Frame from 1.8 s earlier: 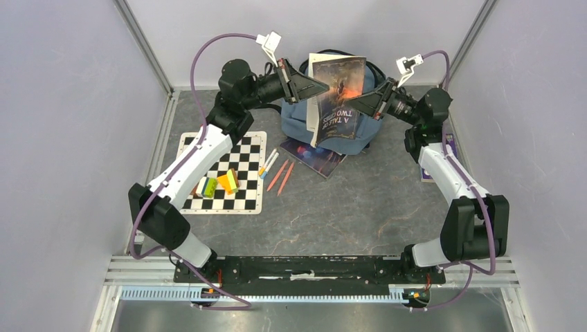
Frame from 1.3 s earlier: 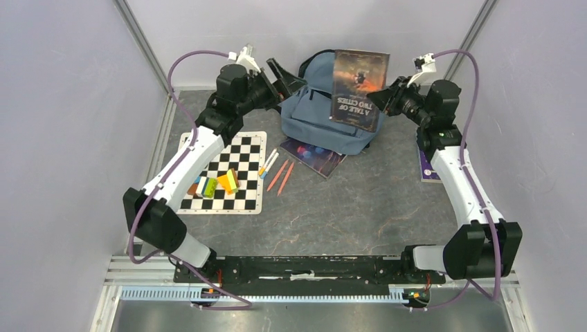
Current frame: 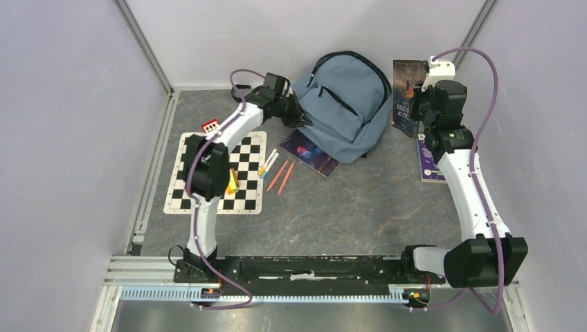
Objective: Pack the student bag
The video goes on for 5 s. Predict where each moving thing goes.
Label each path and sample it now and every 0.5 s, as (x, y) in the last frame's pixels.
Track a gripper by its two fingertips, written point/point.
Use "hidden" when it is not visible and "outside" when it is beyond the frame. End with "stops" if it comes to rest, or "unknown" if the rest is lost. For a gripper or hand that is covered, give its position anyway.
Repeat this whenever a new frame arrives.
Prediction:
A Tale of Two Cities book: (410, 98) (403, 104) (396, 109) (393, 117) (393, 119) (393, 121) (393, 122) (393, 123) (395, 124) (396, 128) (397, 130)
blue backpack: (342, 106) (323, 114) (304, 122) (301, 123) (300, 124) (300, 124) (304, 127) (311, 132) stops
robot's left gripper: (311, 124)/(311, 124) (245, 116)/(266, 114) (290, 96)/(313, 93) (315, 104)/(333, 94) (331, 108)/(347, 97) (332, 118)/(349, 108) (336, 141)/(355, 142) (326, 147)/(345, 156) (334, 141)/(354, 149) (338, 152)/(354, 159) (342, 150)/(342, 150)
robot's right gripper: (414, 99)/(418, 99) (409, 100)/(413, 100) (400, 110)/(404, 110) (395, 120)/(399, 120) (396, 120)/(400, 120) (396, 122)/(400, 122) (396, 124)/(399, 124) (397, 124)/(401, 124) (401, 124)/(405, 124) (399, 131)/(403, 131) (402, 131)/(405, 131)

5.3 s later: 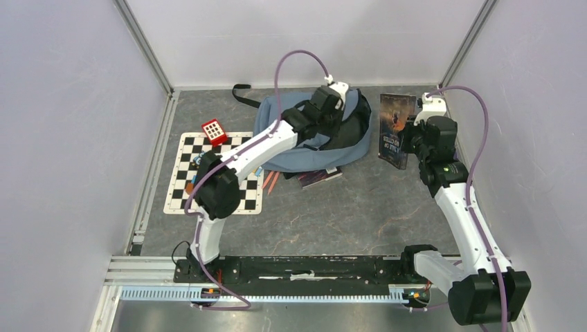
A Tale of Two Cities book: (397, 130) (390, 120) (356, 101) (351, 115) (347, 129) (337, 126) (327, 116) (326, 122) (321, 125) stops
blue backpack: (312, 131) (312, 128) (311, 126) (311, 126) (310, 126) (309, 125) (307, 122) stops
robot's left gripper: (338, 129)/(338, 129) (316, 124)/(316, 124) (309, 121)/(309, 121) (307, 118)/(307, 118) (307, 121)/(307, 121) (312, 121)/(312, 121) (309, 117)/(309, 117) (306, 116)/(306, 116) (307, 116)/(307, 116) (308, 117)/(308, 117) (303, 119)/(303, 119)
robot's right gripper: (401, 132)/(405, 132) (394, 124)/(398, 124) (364, 106)/(366, 108) (359, 101)/(361, 103) (358, 134)/(360, 135) (336, 125)/(338, 127) (329, 107)/(330, 110) (330, 127)/(332, 129) (323, 121)/(324, 123) (318, 130)/(321, 133) (327, 118)/(345, 120)

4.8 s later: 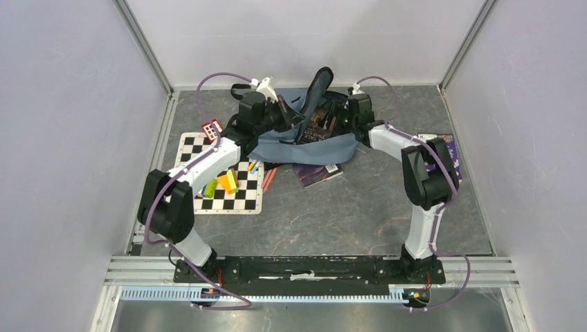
purple paperback book: (438, 158) (438, 158) (438, 158) (437, 157) (422, 154) (386, 149) (367, 152) (366, 152) (364, 152) stops
robot's left gripper: (305, 117)/(305, 117) (300, 121)/(300, 121) (294, 128)/(294, 128) (282, 134)/(282, 134) (264, 141)/(272, 136) (264, 121)/(282, 115) (338, 127)/(355, 126) (355, 159)/(370, 157) (344, 174)/(360, 173) (342, 174)/(357, 174) (342, 175)/(354, 175)
robot's right gripper: (321, 124)/(336, 129) (379, 113)/(403, 115) (434, 148)/(459, 154) (438, 160)/(462, 167) (426, 155)/(445, 161) (383, 152)/(401, 151) (364, 162)/(382, 160) (371, 151)/(385, 154) (364, 152)/(376, 155) stops

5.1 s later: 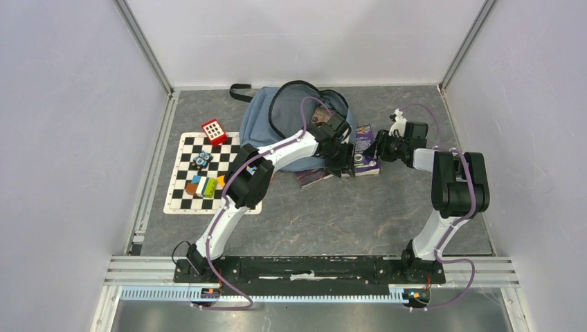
purple paperback book: (360, 150) (359, 150) (356, 154) (358, 156) (369, 141) (357, 112) (341, 109) (333, 111) stops
robot's left gripper: (341, 176)/(353, 176) (340, 177)/(353, 177) (336, 176)/(356, 177) (328, 145)/(349, 145) (324, 137)/(343, 133) (318, 134)/(334, 126) (321, 120)/(332, 112) (325, 112)/(325, 111) (320, 114)/(321, 113) (320, 112)/(321, 112) (328, 111)/(329, 111)
robot's right gripper: (363, 154)/(370, 155) (364, 154)/(370, 155) (364, 154)/(367, 155) (365, 158)/(367, 159) (381, 144)/(382, 144) (373, 119)/(374, 119) (354, 113)/(355, 113) (354, 115)/(354, 115) (346, 114)/(353, 108) (339, 118)/(335, 116) (335, 120)/(332, 113)

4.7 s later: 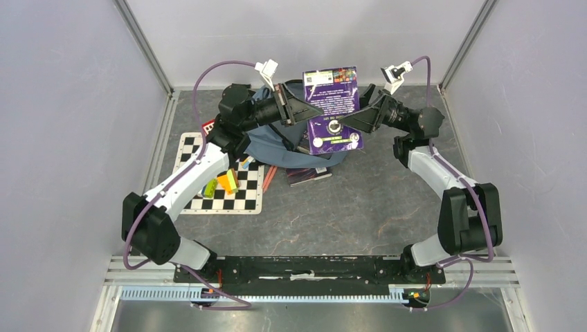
purple paperback book: (333, 111) (335, 111) (346, 110) (350, 118) (343, 122) (330, 117) (308, 114) (304, 114) (300, 114) (298, 113) hidden
robot's left gripper: (322, 111)/(323, 111) (323, 112)/(325, 112) (267, 108)/(287, 100) (261, 128)/(278, 117) (279, 113)/(279, 113) (283, 97)/(283, 97) (286, 96)/(286, 96) (286, 96)/(286, 96) (285, 99)/(285, 99) (284, 100)/(284, 100) (264, 111)/(281, 106)
robot's right gripper: (338, 120)/(334, 112) (333, 117)/(333, 116) (343, 114)/(345, 114) (350, 121)/(353, 122) (339, 124)/(341, 126) (328, 118)/(330, 121) (298, 115)/(301, 116) (299, 117)/(311, 121) (306, 123)/(314, 125) (297, 118)/(301, 119) (318, 119)/(333, 115)

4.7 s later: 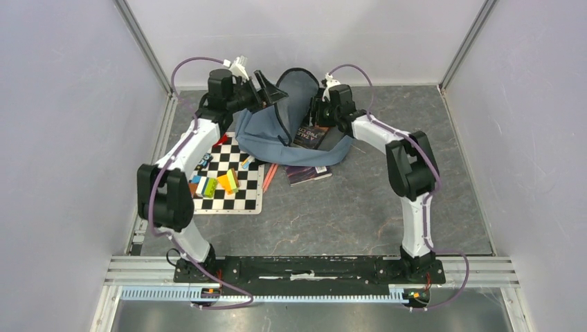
dark blue book: (306, 160) (306, 160) (306, 160) (306, 159) (305, 159) (306, 157) (309, 169) (313, 192) (311, 209) stops
orange pen: (271, 176) (271, 176) (271, 176) (271, 176) (271, 176) (272, 177) (272, 182) (271, 191) (255, 212) (253, 214) hidden
robot's left gripper: (274, 102)/(287, 95) (265, 147)/(283, 143) (280, 173)/(294, 168) (285, 176)/(295, 172) (288, 178)/(296, 175) (295, 174)/(299, 173) (302, 183)/(306, 182) (306, 219)/(311, 219) (308, 235)/(324, 237) (278, 229)/(297, 223) (277, 218)/(294, 208)
robot's right gripper: (304, 120)/(316, 120) (331, 141)/(347, 137) (333, 175)/(341, 174) (324, 170)/(332, 170) (321, 170)/(329, 169) (323, 167)/(332, 166) (331, 176)/(339, 175) (338, 208)/(344, 206) (336, 218)/(350, 212) (322, 210)/(335, 199) (323, 210)/(333, 200)

